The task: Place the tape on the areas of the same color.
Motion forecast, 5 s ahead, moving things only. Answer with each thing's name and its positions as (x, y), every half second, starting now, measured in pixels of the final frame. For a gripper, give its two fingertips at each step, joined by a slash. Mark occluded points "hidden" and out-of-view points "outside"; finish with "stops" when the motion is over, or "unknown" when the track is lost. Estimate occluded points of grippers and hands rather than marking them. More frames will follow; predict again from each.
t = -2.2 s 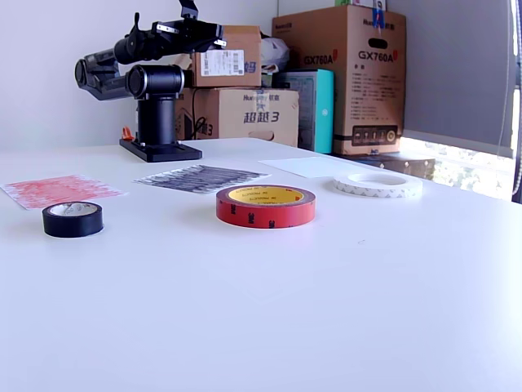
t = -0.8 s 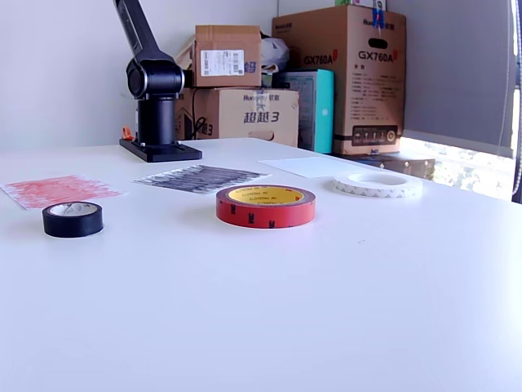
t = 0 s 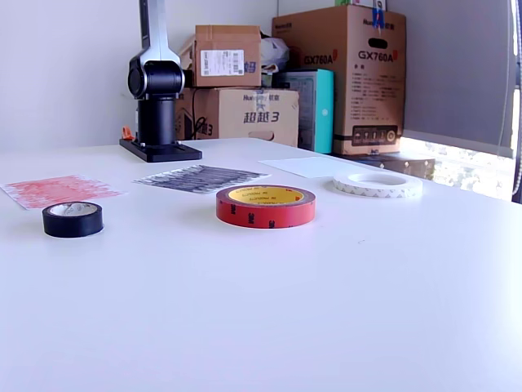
black robot gripper: outside (329, 32)/(338, 28) (332, 87)/(341, 85) (333, 121)/(345, 119) (328, 139)/(343, 137) (315, 152)/(336, 150) (309, 157)/(332, 154) (311, 159)/(336, 155) (316, 167)/(347, 162) (331, 178)/(361, 172) (331, 186)/(361, 180)

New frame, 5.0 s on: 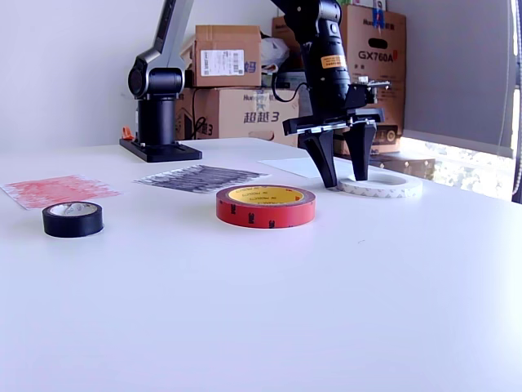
white tape roll: (378, 185) (377, 185) (380, 185) (385, 185) (380, 157) (358, 121) (317, 135) (309, 146) (310, 157) (310, 164) (310, 164)
black robot gripper: (331, 186)/(361, 180) (337, 188)/(368, 181) (341, 190)/(366, 183) (345, 191)/(363, 184) (342, 162)/(360, 156) (326, 124)/(341, 119) (292, 137)/(306, 134) (289, 148)/(300, 145) (294, 159)/(303, 156) (300, 156)/(308, 154) (303, 126)/(315, 124)

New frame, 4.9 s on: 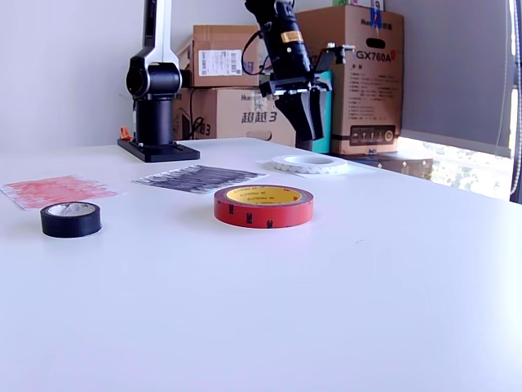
red tape roll: (263, 207) (263, 207) (263, 207) (263, 207) (263, 207) (263, 207) (262, 206) (259, 206) (261, 203) (262, 183) (253, 168)
black robot gripper: (308, 140)/(318, 138) (284, 70)/(303, 69) (163, 95)/(198, 94) (121, 156)/(160, 155) (153, 173)/(191, 172) (185, 191)/(222, 189) (202, 200)/(239, 199) (197, 199)/(234, 198) (207, 199)/(232, 196) (212, 180)/(231, 177) (206, 165)/(223, 162)

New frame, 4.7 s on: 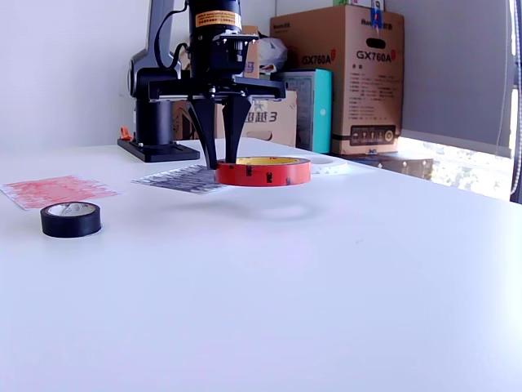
red tape roll: (263, 171) (246, 166) (229, 161) (216, 159) (208, 162) (200, 165) (198, 171) stops
black robot gripper: (212, 168)/(231, 165) (202, 163)/(219, 160) (192, 157)/(206, 155) (182, 155)/(195, 153) (173, 158)/(187, 156) (164, 161)/(178, 158) (161, 149)/(189, 150) (174, 112)/(204, 116) (125, 119)/(158, 122) (76, 127)/(112, 128) (28, 134)/(66, 135)

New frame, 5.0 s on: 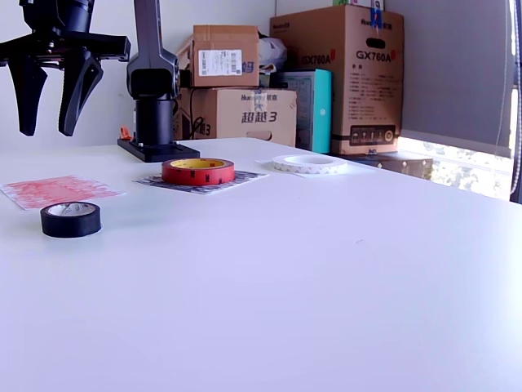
black tape roll: (71, 220) (71, 220) (71, 220) (71, 220) (71, 220) (71, 220) (71, 220) (70, 220) (63, 220) (65, 212) (89, 192)
black robot gripper: (28, 134)/(66, 135) (31, 160)/(67, 162) (30, 172)/(64, 174) (14, 174)/(48, 175) (8, 181)/(42, 183) (14, 189)/(49, 191) (21, 200)/(56, 203) (26, 210)/(57, 213) (28, 211)/(48, 213) (34, 203)/(49, 204) (57, 183)/(71, 184)

